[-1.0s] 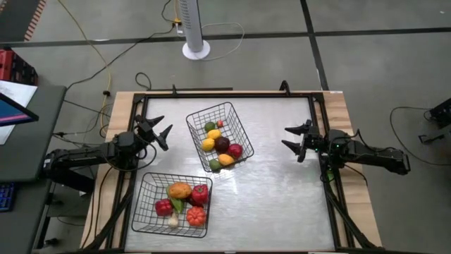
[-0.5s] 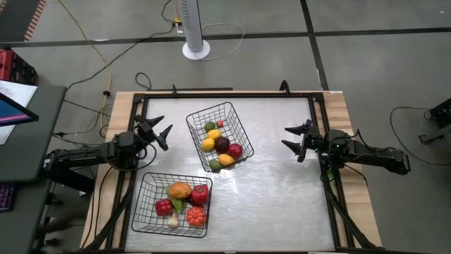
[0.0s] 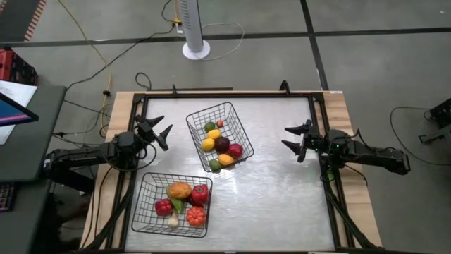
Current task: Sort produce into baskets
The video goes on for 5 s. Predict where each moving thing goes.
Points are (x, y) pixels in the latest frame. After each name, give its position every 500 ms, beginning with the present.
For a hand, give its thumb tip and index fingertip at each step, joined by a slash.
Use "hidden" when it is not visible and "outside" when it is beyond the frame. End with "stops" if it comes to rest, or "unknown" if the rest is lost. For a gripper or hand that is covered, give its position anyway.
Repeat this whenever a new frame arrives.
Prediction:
human hand: (76, 203)/(89, 198) outside outside outside outside outside outside outside outside (1, 227)/(16, 222) (1, 222)/(15, 219)

